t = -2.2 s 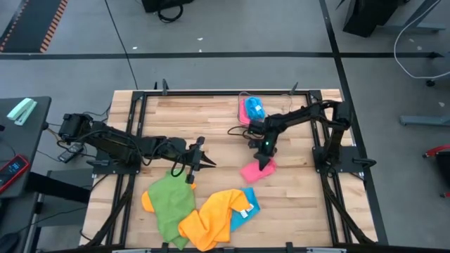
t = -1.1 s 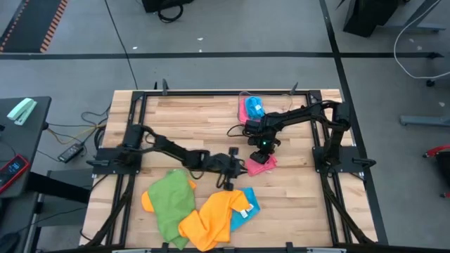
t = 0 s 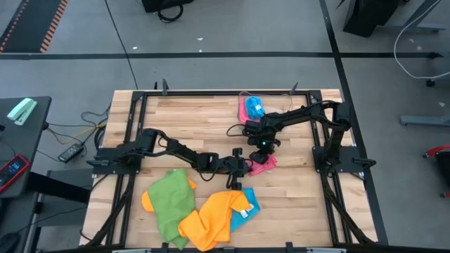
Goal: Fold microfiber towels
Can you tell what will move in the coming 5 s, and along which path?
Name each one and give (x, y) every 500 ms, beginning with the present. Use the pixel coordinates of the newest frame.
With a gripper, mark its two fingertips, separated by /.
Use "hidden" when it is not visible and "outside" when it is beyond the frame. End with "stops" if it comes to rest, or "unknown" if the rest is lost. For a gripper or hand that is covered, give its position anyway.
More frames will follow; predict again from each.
pink microfiber towel: (259, 164) (261, 164) (262, 164) (260, 163) (259, 161) (261, 162) (259, 162) (259, 162) (258, 161) (254, 161) (250, 162)
robot's right gripper: (262, 164)/(264, 163) (262, 163)/(267, 160) (272, 168)/(276, 164) (268, 164)/(272, 160) (269, 156)/(272, 154) (273, 157)/(276, 155) (269, 154)/(276, 150) (269, 155)/(270, 154) (266, 152)/(266, 152) stops

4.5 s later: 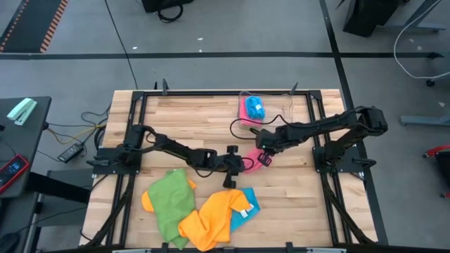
pink microfiber towel: (254, 161) (250, 162) (246, 164) (244, 164) (244, 164) (244, 164) (243, 164) (242, 163) (242, 162) (245, 160) (247, 158)
robot's left gripper: (245, 168)/(245, 170) (251, 166)/(251, 166) (251, 162)/(251, 162) (247, 164)/(247, 164) (237, 168)/(237, 168) (239, 168)/(239, 168) (240, 168)/(240, 168) (236, 167)/(236, 167) (234, 166)/(234, 166) stops
robot's right gripper: (266, 149)/(267, 149) (265, 151)/(265, 150) (257, 155)/(257, 155) (255, 160)/(255, 159) (256, 160)/(256, 159) (249, 162)/(249, 162) (243, 166)/(243, 166) (242, 169)/(244, 167) (241, 169)/(245, 162) (241, 167)/(245, 159) (253, 154)/(258, 146)

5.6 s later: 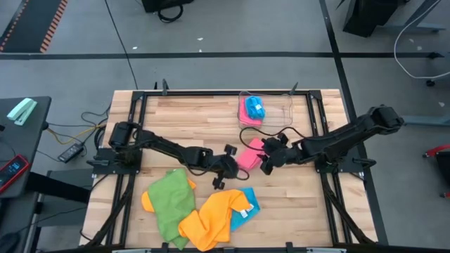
pink microfiber towel: (251, 155) (252, 155) (253, 155) (251, 156) (251, 159) (251, 164) (253, 167) (256, 169) (258, 170) stops
robot's left gripper: (239, 166)/(237, 169) (246, 162)/(241, 169) (245, 159)/(242, 165) (243, 164)/(243, 164) (240, 174)/(240, 175) (240, 175)/(239, 175) (251, 169)/(250, 169) (256, 167)/(256, 168) (262, 168)/(261, 169) (263, 162)/(261, 169) (263, 160)/(261, 169)
robot's right gripper: (257, 154)/(262, 147) (260, 156)/(265, 148) (258, 157)/(264, 150) (257, 156)/(262, 149) (251, 158)/(256, 150) (255, 166)/(259, 159) (255, 168)/(260, 160) (255, 172)/(260, 165) (256, 177)/(259, 169) (257, 177)/(260, 169) (259, 179)/(263, 170)

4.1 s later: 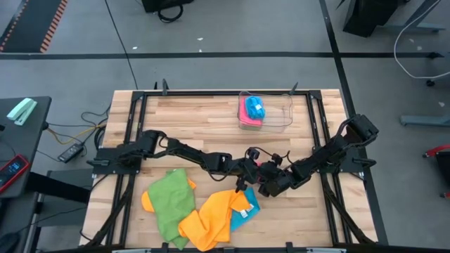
robot's left gripper: (262, 168)/(261, 169) (263, 161)/(261, 170) (263, 160)/(261, 169) (263, 161)/(261, 170) (262, 161)/(260, 170) (261, 161)/(258, 169) (256, 163)/(253, 170) (254, 168)/(252, 174) (262, 167)/(260, 172) stops

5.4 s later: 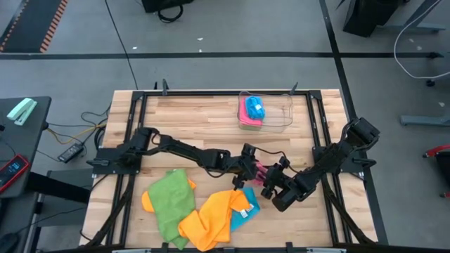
pink microfiber towel: (258, 173) (257, 173) (257, 173) (256, 173) (256, 174) (255, 174) (255, 175) (254, 175) (251, 177) stops
robot's left gripper: (258, 160)/(255, 169) (253, 172)/(249, 180) (257, 167)/(254, 174) (256, 165)/(253, 172) (250, 168)/(247, 175) (254, 173)/(252, 178) (262, 171)/(260, 175) (264, 170)/(262, 174) (264, 165)/(263, 168) (259, 185)/(258, 187) (252, 193)/(251, 193)
robot's right gripper: (259, 175)/(263, 166) (259, 175)/(264, 166) (259, 174)/(264, 166) (259, 173)/(264, 165) (259, 172)/(265, 164) (261, 173)/(266, 165) (272, 171)/(277, 163) (279, 163)/(284, 155) (276, 166)/(279, 159) (269, 167)/(272, 160) (266, 171)/(269, 166)

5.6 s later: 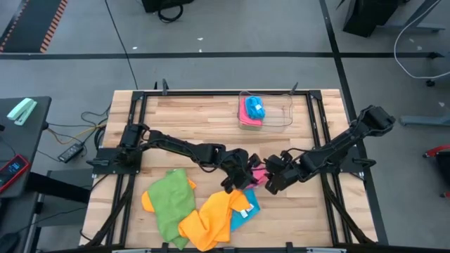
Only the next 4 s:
robot's left gripper: (257, 184)/(257, 185) (256, 188)/(255, 188) (247, 197)/(246, 197) (228, 193)/(228, 194) (233, 181)/(229, 186) (239, 179)/(234, 186) (237, 182)/(234, 184) (242, 175)/(236, 182) (244, 178)/(238, 184)
robot's right gripper: (265, 174)/(267, 169) (266, 170)/(269, 166) (265, 169)/(267, 165) (277, 168)/(279, 165) (275, 175)/(276, 171) stops

